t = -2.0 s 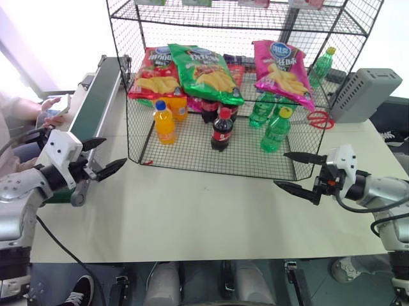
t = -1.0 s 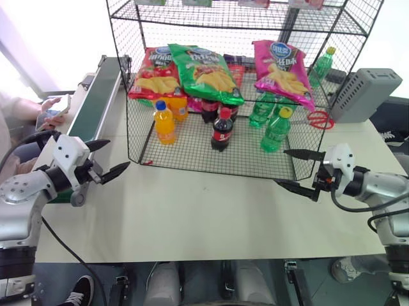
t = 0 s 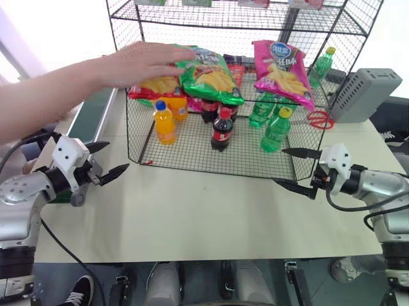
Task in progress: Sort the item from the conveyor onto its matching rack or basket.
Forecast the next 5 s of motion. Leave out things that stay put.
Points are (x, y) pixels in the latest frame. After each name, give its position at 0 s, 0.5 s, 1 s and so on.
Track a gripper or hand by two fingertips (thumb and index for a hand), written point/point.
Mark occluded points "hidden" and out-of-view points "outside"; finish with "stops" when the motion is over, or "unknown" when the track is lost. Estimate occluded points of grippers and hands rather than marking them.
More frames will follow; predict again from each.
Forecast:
pink chip bag: (282, 72) (284, 71) (281, 86) (56, 67) (83, 41) (113, 65) (112, 68) (96, 82) (89, 97) (78, 116) (70, 134)
left gripper: (110, 143)/(130, 164) (111, 143)/(130, 164) (112, 143)/(132, 164) (116, 143)/(135, 164) (115, 147)/(134, 168) (111, 148)/(130, 168) (104, 150)/(125, 170) (91, 151)/(114, 173) (29, 170)/(54, 198) (13, 180)/(38, 194) (17, 173)/(38, 198)
right gripper: (282, 150)/(272, 178) (280, 152)/(270, 180) (279, 154)/(269, 181) (277, 151)/(268, 179) (273, 151)/(265, 180) (269, 151)/(261, 180) (266, 149)/(258, 178) (253, 147)/(246, 177) (219, 168)/(217, 199) (210, 163)/(208, 194) (212, 155)/(208, 186)
hand on the right: (178, 50)/(194, 52) (228, 52)/(242, 48) (254, 68)/(261, 62) (13, 16)/(45, 8) (67, 27)/(72, 20) (119, 62)/(128, 66) (116, 58)/(128, 63) (41, 112)/(49, 119) outside outside outside

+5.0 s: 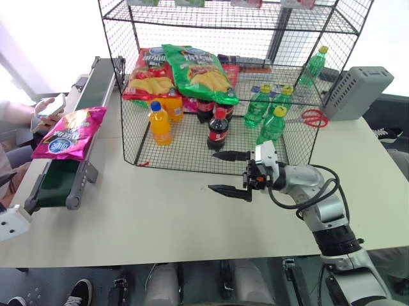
pink chip bag: (70, 134) (59, 160) (52, 172) (63, 150) (131, 149) (178, 155) (195, 156) (240, 120) (285, 85) (293, 72) (290, 70)
left gripper: (17, 173)/(38, 198) (29, 168)/(50, 193) (42, 175)/(46, 182) (58, 154)/(54, 161) (121, 153)/(115, 157) (165, 156)/(158, 159) (169, 155)/(164, 159) (166, 144)/(167, 156) (162, 133)/(171, 153) (162, 129)/(173, 152) (163, 132)/(176, 156)
right gripper: (212, 155)/(208, 186) (214, 153)/(210, 184) (216, 152)/(210, 183) (219, 148)/(213, 178) (225, 154)/(224, 177) (224, 163)/(223, 176) (222, 174)/(219, 178) (262, 143)/(259, 148) (301, 112)/(298, 118) (310, 88)/(306, 94) (321, 67)/(296, 94)

